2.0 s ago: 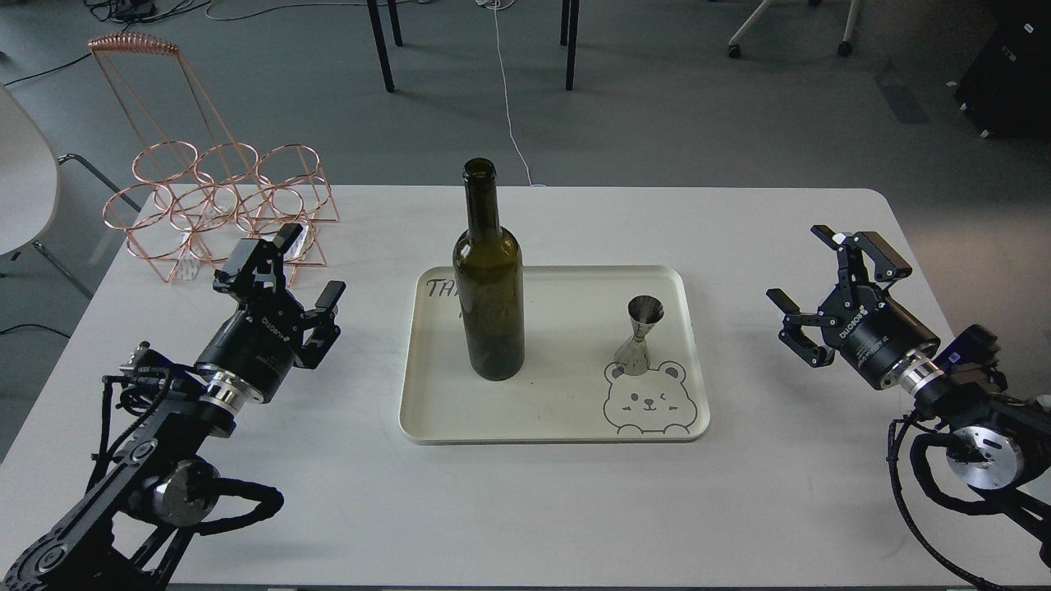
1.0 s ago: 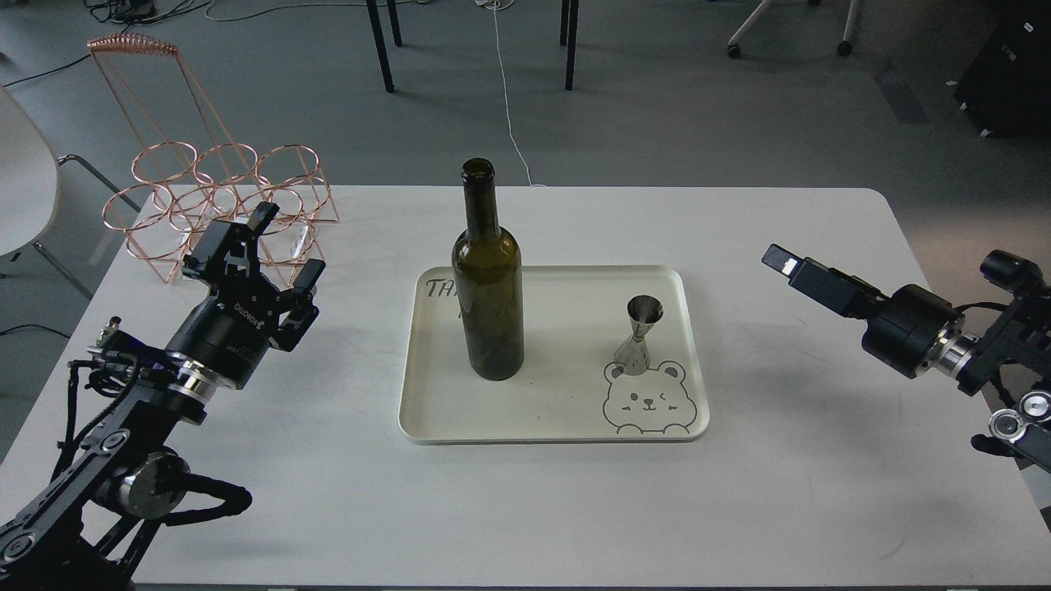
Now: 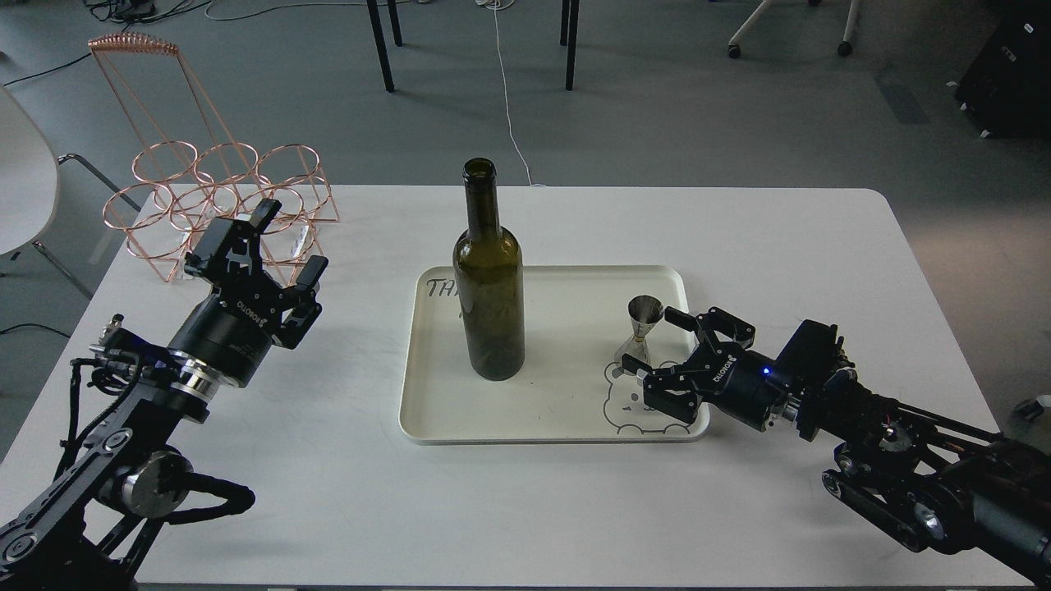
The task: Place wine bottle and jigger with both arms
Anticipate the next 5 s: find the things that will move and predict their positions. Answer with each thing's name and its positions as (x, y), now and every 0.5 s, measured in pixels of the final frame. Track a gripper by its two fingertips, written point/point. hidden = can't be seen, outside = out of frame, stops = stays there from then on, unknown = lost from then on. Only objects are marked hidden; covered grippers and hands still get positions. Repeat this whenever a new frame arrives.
steel jigger: (639, 335) (639, 335) (639, 335) (654, 296) (784, 279) (847, 297) (844, 309) stops
robot's left gripper: (278, 205)/(327, 257) (279, 202)/(328, 255) (279, 199)/(328, 252) (280, 198)/(329, 251) (281, 195)/(332, 248) (285, 190)/(336, 244) (286, 188)/(338, 242) (287, 188)/(339, 242) (283, 187)/(336, 241) (241, 158)/(306, 210) (349, 214)/(342, 228)
robot's right gripper: (624, 359)/(661, 319) (617, 346)/(644, 318) (620, 336)/(631, 324) (619, 313)/(629, 303) (764, 262)/(777, 257) (838, 292)/(853, 290) (824, 304)/(850, 300) (839, 324)/(895, 313) (913, 303)/(955, 317) (943, 41)/(904, 111) (794, 196)/(757, 253)

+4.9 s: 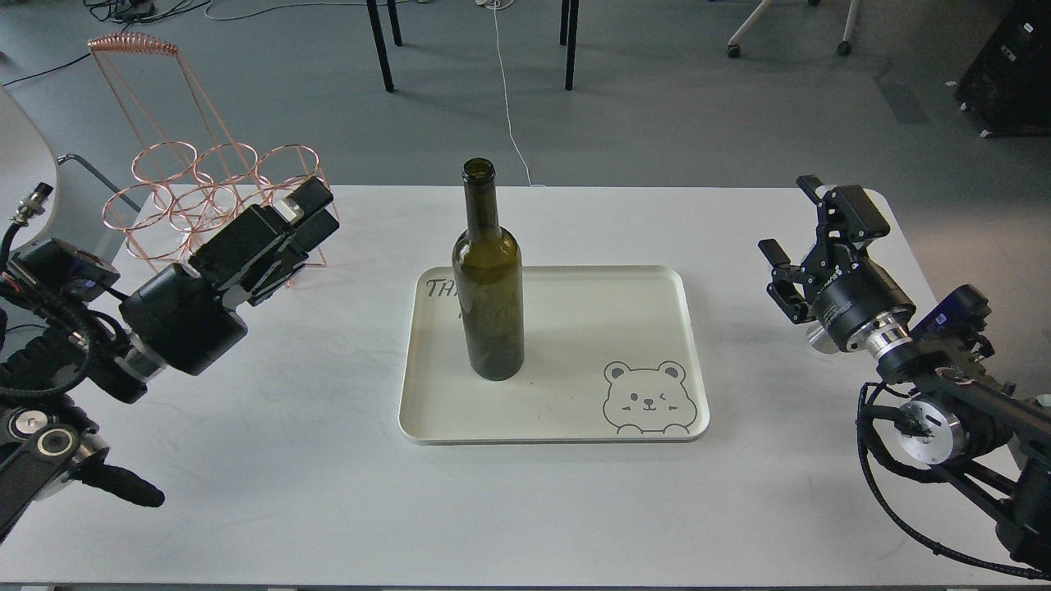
dark green wine bottle: (488, 281) (488, 281) (488, 281) (488, 281) (489, 281) (473, 232) (339, 142) (244, 92) (232, 97) (232, 110) (235, 131)
robot's left gripper: (328, 192)/(339, 222) (442, 242)/(401, 199) (503, 236)/(461, 190) (531, 228)/(495, 190) (532, 210)/(518, 196) (510, 165)/(506, 161) outside outside outside outside (226, 5)/(219, 3)
robot's right gripper: (804, 181)/(766, 238) (782, 211)/(746, 268) (784, 208)/(748, 264) stops

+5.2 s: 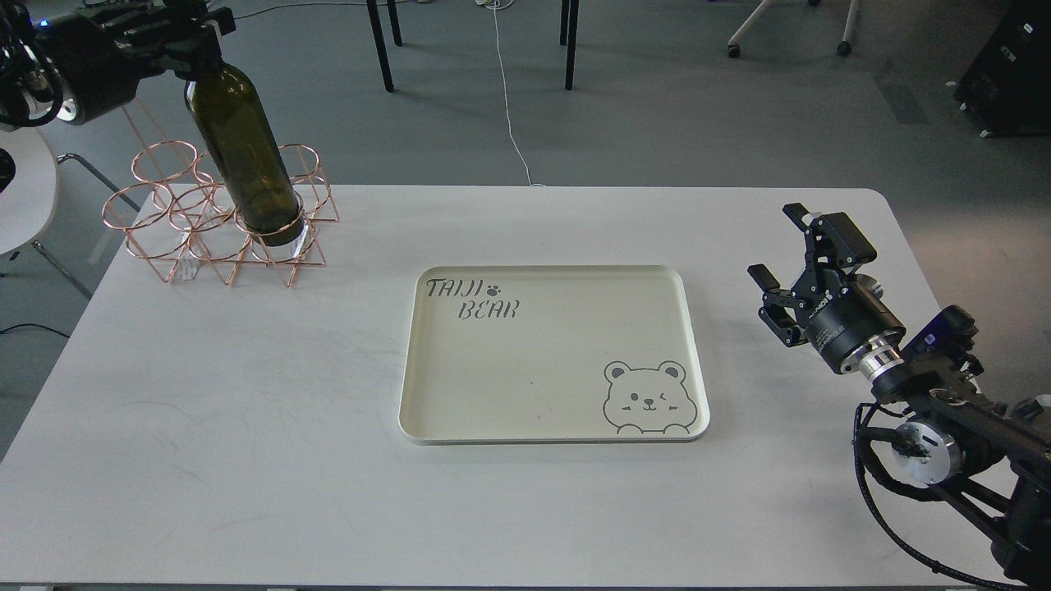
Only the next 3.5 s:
dark green wine bottle: (236, 140) (248, 167) (253, 181) stops
robot's left gripper: (228, 19)/(221, 17) (237, 64)/(228, 62) (240, 80)/(225, 78) (248, 89)/(212, 82) (256, 97)/(197, 85) (211, 119)/(152, 109) (267, 78)/(275, 124) (353, 171)/(387, 225)
robot's right gripper: (790, 207)/(755, 263) (792, 212)/(758, 267) (791, 215)/(758, 270) (790, 215)/(756, 270) (790, 215)/(756, 270) (798, 205)/(762, 261) (811, 171)/(765, 226) (801, 186)/(751, 237)

